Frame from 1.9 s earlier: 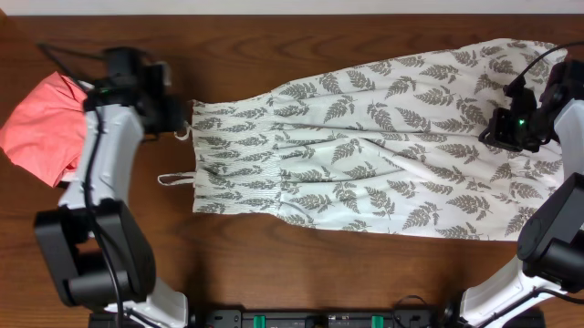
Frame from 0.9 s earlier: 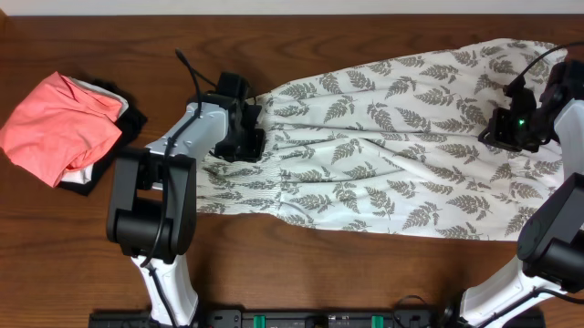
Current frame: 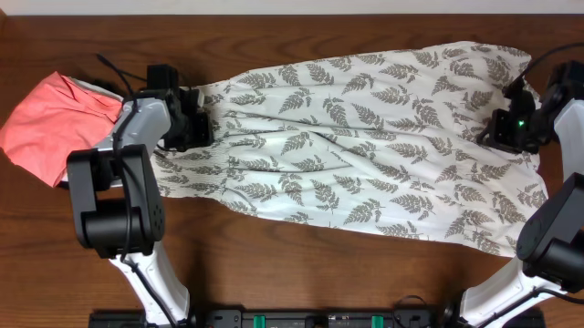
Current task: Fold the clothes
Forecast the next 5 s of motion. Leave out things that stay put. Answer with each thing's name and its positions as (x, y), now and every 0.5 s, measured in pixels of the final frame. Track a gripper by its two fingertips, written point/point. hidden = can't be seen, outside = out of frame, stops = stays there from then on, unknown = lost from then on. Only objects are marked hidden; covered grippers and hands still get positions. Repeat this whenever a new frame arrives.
robot's left gripper: (200, 141)/(212, 139) (192, 133)/(211, 132) (199, 159)/(218, 157) (225, 189)/(244, 192) (223, 190)/(243, 192) (223, 190)/(243, 192) (223, 190)/(243, 193) (223, 190)/(243, 192) (223, 190)/(243, 193) (226, 197)/(246, 199) (226, 193)/(247, 199)
robot's right gripper: (477, 140)/(483, 142) (522, 153)/(535, 162) (561, 187)/(572, 205) (488, 203)/(512, 239) (477, 223)/(497, 261) (482, 236)/(498, 270) (491, 238)/(501, 260) (493, 251)/(493, 251) (527, 227)/(527, 227) (530, 224)/(530, 224) (532, 222)/(532, 222)

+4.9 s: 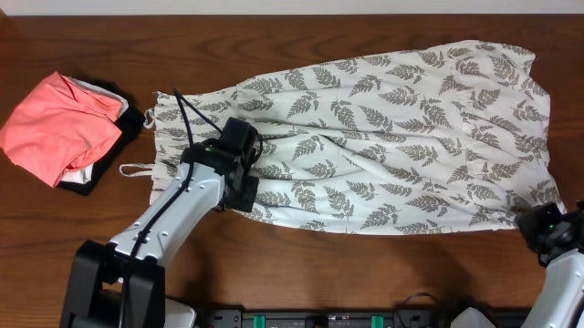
white fern-print dress: (381, 145) (383, 142) (385, 139) (388, 137) (388, 136) (386, 130) (385, 124) (385, 120) stops
robot's left gripper: (226, 194)/(247, 199) (225, 192)/(247, 198) (225, 194)/(247, 200) (228, 188)/(250, 194) (240, 200)/(245, 202) (242, 198)/(243, 198) (246, 185)/(247, 185) stops
robot's right gripper: (530, 223)/(530, 223) (543, 197)/(543, 197) (538, 176)/(538, 176) (538, 160)/(538, 160) (539, 160)/(539, 160) (555, 143)/(555, 143) (535, 124)/(535, 124) (532, 109)/(532, 109) (527, 118)/(527, 118) (536, 120)/(570, 150) (524, 129)/(566, 154)

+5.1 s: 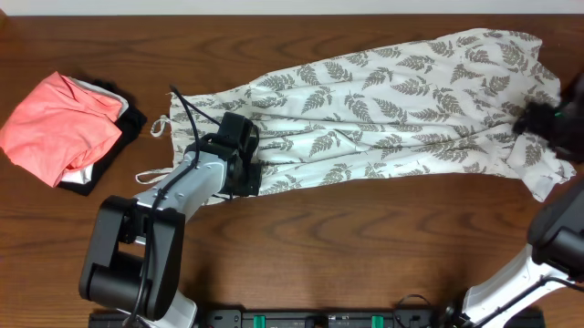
robot's right gripper: (513, 135)/(553, 156) (516, 157)/(531, 164) (552, 157)/(552, 157) outside outside (558, 99)/(569, 106) (538, 105)/(581, 125) (563, 129)/outside (542, 155)/(547, 159) (581, 150)/(581, 150) outside

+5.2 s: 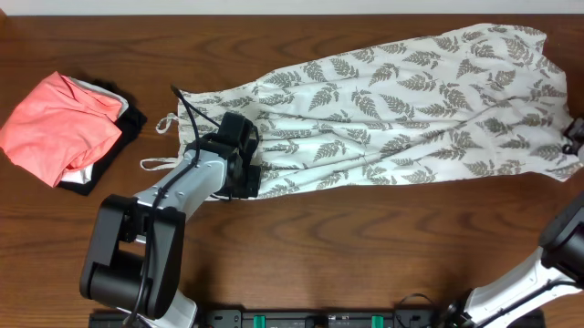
robot's left gripper: (244, 189)/(246, 190) (244, 189)/(246, 190) (244, 189)/(246, 190) (244, 189)/(246, 190) (244, 189)/(246, 190) (244, 190)/(248, 190) (244, 190)/(248, 190) (244, 188)/(251, 189) (236, 185)/(243, 186) (232, 183)/(241, 183) (229, 172)/(248, 175)
robot's right gripper: outside (567, 145)/outside (562, 165)/(582, 179) (564, 172)/(567, 175) outside outside outside (507, 117)/(518, 121) (495, 145)/(506, 148) (493, 147)/(502, 151) (488, 146)/(497, 151)

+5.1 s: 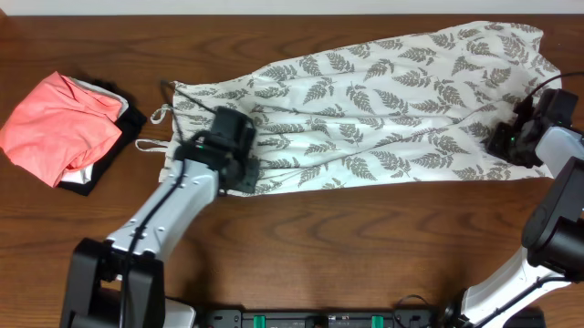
robot's left gripper: (235, 172)/(254, 177) (249, 170)/(265, 181) (249, 175)/(265, 187) (267, 181)/(280, 195) (272, 173)/(285, 186) (275, 177)/(281, 182) (282, 181)/(288, 189) (280, 177)/(286, 184) (278, 182)/(282, 188) (276, 182)/(276, 183) (276, 161)/(276, 161)

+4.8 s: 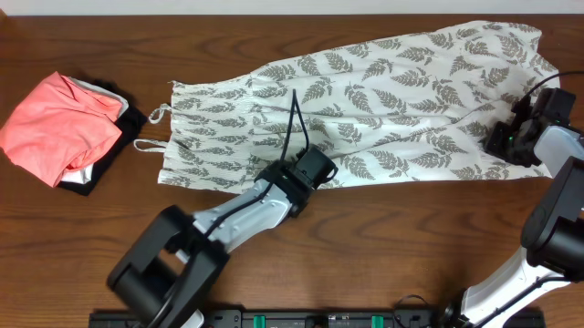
robot's left gripper: (276, 178)/(277, 179) (260, 146)/(260, 146) (253, 148)/(254, 149) (253, 150)/(259, 155) (275, 161)/(282, 168) (271, 155)/(272, 156) (271, 148)/(272, 148) stops
robot's right gripper: (484, 146)/(494, 151) (484, 146)/(494, 151) (482, 147)/(492, 151) (482, 148)/(491, 152) (482, 148)/(491, 152) (482, 148)/(490, 152) (483, 146)/(491, 150) (487, 135)/(495, 139) (537, 115)/(551, 121) (571, 130)/outside (557, 137)/(572, 144)

